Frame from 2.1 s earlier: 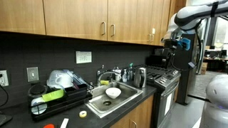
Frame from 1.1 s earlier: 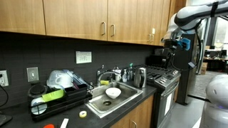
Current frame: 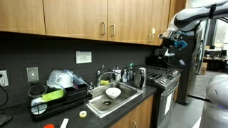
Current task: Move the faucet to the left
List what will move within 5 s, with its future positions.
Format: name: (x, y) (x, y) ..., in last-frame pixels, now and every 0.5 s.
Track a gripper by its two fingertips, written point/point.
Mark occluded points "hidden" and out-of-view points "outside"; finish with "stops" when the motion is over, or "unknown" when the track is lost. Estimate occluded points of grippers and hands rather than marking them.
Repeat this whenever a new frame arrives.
gripper: (158, 62)/(158, 62) (149, 55)/(147, 54) (136, 60)/(133, 59) (129, 68)/(126, 66) (129, 72)/(126, 71) (129, 75)/(124, 76) (128, 73)/(124, 75) (126, 70)/(122, 73) (124, 68)/(121, 71) (123, 67)/(120, 71) (121, 66)/(119, 69)

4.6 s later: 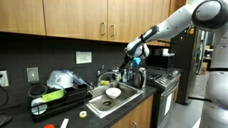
gripper: (123, 68)/(120, 71) (121, 66)/(119, 68) (120, 66)/(118, 69) (120, 67)/(118, 69) (119, 67)/(117, 69) (120, 67)/(118, 70) (124, 66)/(123, 69) (124, 66)/(123, 69) (123, 66)/(122, 69) (120, 66)/(120, 69) (118, 69)/(118, 71)

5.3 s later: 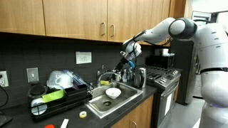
chrome faucet: (107, 75) (107, 75) (107, 75) (107, 75) (107, 76) (106, 76) (105, 76) (104, 77) (102, 77) (100, 78) (99, 78)
gripper: (116, 69)/(116, 72) (113, 70)/(114, 72) (113, 72)/(113, 73) (113, 71)/(112, 73) (113, 72)/(112, 73) (114, 75)/(112, 75) (112, 75)/(111, 75) (110, 76)/(108, 76) (107, 77)/(105, 76) (105, 77)/(102, 76) (103, 77)/(100, 76)

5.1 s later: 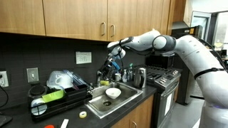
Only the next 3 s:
gripper: (103, 77)/(100, 76) (103, 78)/(100, 76) (105, 79)/(101, 78) (106, 78)/(102, 77) (107, 76)/(103, 75) (108, 73)/(104, 73) (108, 73)/(104, 73)

